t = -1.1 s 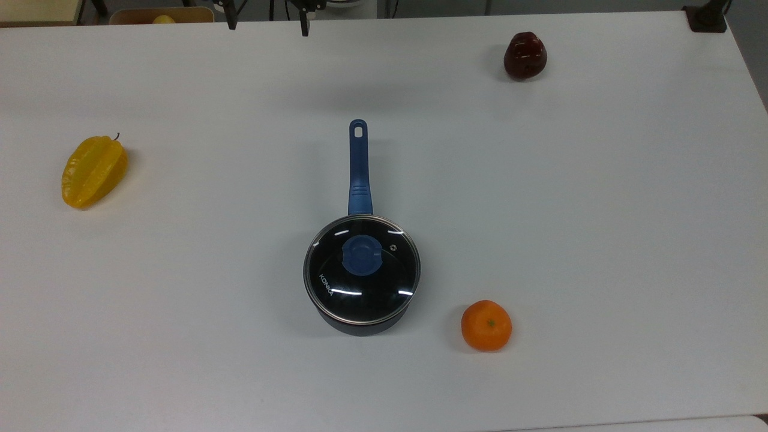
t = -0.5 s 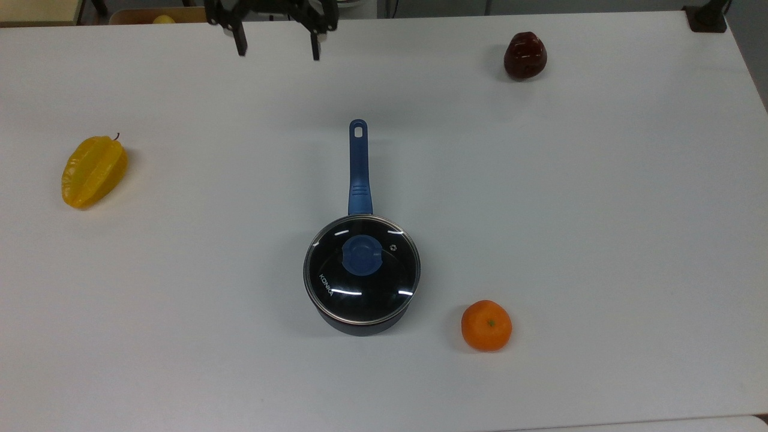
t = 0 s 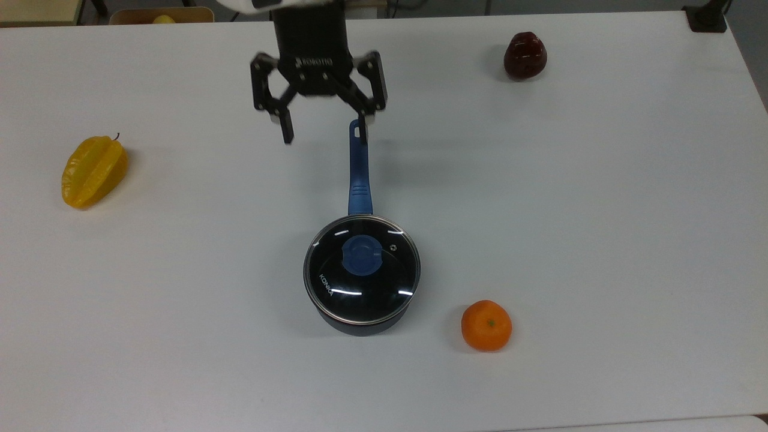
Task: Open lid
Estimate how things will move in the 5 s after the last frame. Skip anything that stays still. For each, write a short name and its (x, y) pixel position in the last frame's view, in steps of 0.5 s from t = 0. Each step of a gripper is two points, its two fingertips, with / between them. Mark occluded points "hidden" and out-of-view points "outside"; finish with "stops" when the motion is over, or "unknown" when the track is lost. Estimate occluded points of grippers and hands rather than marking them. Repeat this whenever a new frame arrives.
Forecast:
glass lid with blue knob: (361, 269) (361, 269) (361, 269) (361, 269) (360, 265) (337, 246) (278, 200) (260, 177) (263, 179) stops
gripper: (291, 140)/(360, 141) (310, 232)/(374, 232) (332, 251)/(390, 249) (339, 254)/(383, 253) (341, 255)/(381, 254) (324, 233)/(367, 234) (249, 178)/(287, 183) (236, 160)/(269, 167) (241, 166)/(274, 173) (247, 162)/(278, 169) (233, 146)/(283, 157)

